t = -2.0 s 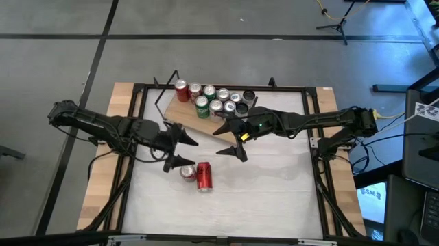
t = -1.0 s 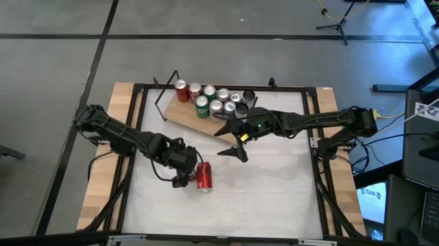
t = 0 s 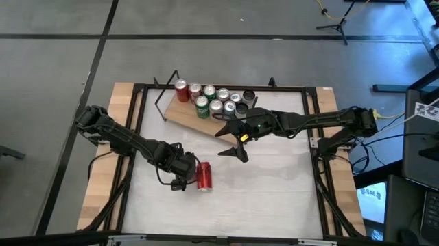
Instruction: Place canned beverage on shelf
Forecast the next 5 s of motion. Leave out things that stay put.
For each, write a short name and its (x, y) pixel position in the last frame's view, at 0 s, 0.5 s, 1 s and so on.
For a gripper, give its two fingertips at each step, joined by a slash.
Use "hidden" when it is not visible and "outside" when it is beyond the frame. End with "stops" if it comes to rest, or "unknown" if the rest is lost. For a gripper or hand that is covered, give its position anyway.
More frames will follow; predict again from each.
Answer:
robot's left gripper: (184, 161)/(186, 178) (187, 162)/(190, 179) (187, 163)/(190, 177) (191, 166)/(188, 179) (191, 171)/(183, 182) (191, 174)/(181, 183) (191, 174)/(181, 183) (193, 170)/(179, 184) (188, 168)/(182, 186) (182, 169)/(186, 186) (183, 168)/(189, 184)

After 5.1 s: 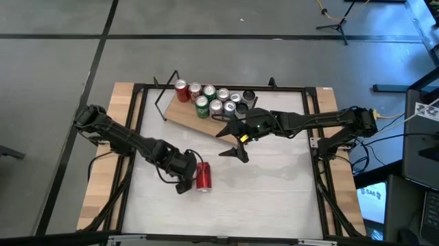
red and silver soda can: (189, 174) hidden hidden hidden hidden hidden hidden (188, 139) (188, 126) (189, 114) (189, 104)
robot's left gripper: (184, 168)/(190, 185) (185, 169)/(191, 185) (185, 169)/(190, 186) (186, 168)/(191, 185) (183, 168)/(190, 183) (184, 170)/(189, 181) (187, 161)/(189, 173) (187, 138)/(189, 150) (186, 121)/(188, 133) (187, 108)/(189, 120) (183, 98)/(187, 109)

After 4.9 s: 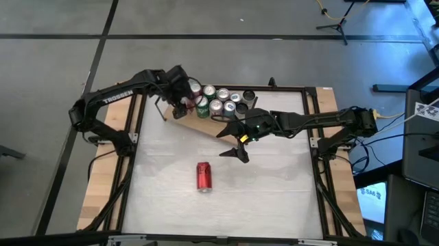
robot's left gripper: (183, 98)/(187, 109) (187, 102)/(188, 113) (189, 103)/(188, 115) (190, 103)/(188, 116) (191, 101)/(189, 114) (190, 98)/(188, 111) (191, 98)/(189, 112) (190, 94)/(189, 109) (176, 98)/(181, 111) (175, 122)/(179, 129) (182, 114)/(185, 117)

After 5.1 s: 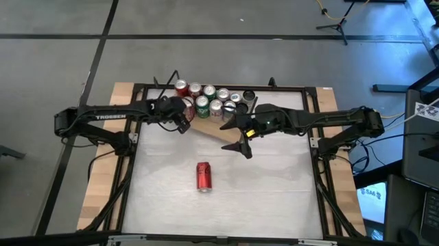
robot's left gripper: (183, 113)/(185, 115) (186, 109)/(187, 110) (187, 110)/(188, 112) (188, 123)/(189, 125) (191, 143)/(191, 145) (194, 148)/(196, 152) (197, 145)/(201, 150) (198, 153)/(203, 155) (197, 167)/(208, 167) (197, 175)/(210, 175) (199, 176)/(212, 175)
robot's right gripper: (221, 147)/(220, 130) (221, 147)/(220, 130) (222, 149)/(220, 132) (222, 154)/(220, 137) (224, 169)/(222, 150) stops

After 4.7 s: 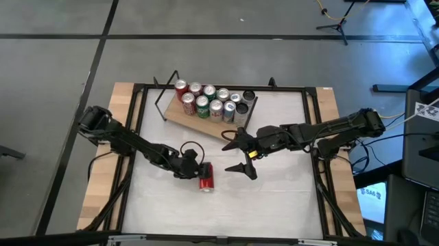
red soda can: (206, 176) (206, 176) (205, 176) (205, 176) (206, 172) (207, 158) (204, 147) stops
robot's left gripper: (198, 176)/(211, 176) (199, 175)/(212, 174) (198, 174)/(212, 172) (200, 173)/(211, 171) (203, 169)/(212, 168) (206, 150)/(215, 155) (202, 137)/(210, 146) (201, 137)/(212, 145) (203, 139)/(213, 146) (203, 139)/(213, 147) (199, 137)/(213, 146)

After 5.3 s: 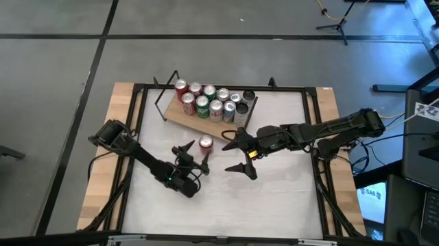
robot's left gripper: (196, 140)/(211, 150) (203, 147)/(215, 160) (213, 138)/(218, 160) (219, 122)/(222, 143) (223, 120)/(224, 139) (211, 126)/(212, 145) (208, 131)/(210, 148) (206, 135)/(208, 152) stops
robot's right gripper: (225, 169)/(222, 150) (225, 169)/(222, 150) (225, 169)/(222, 150) (232, 164)/(229, 145) (259, 146)/(260, 127) (262, 153)/(261, 136) stops

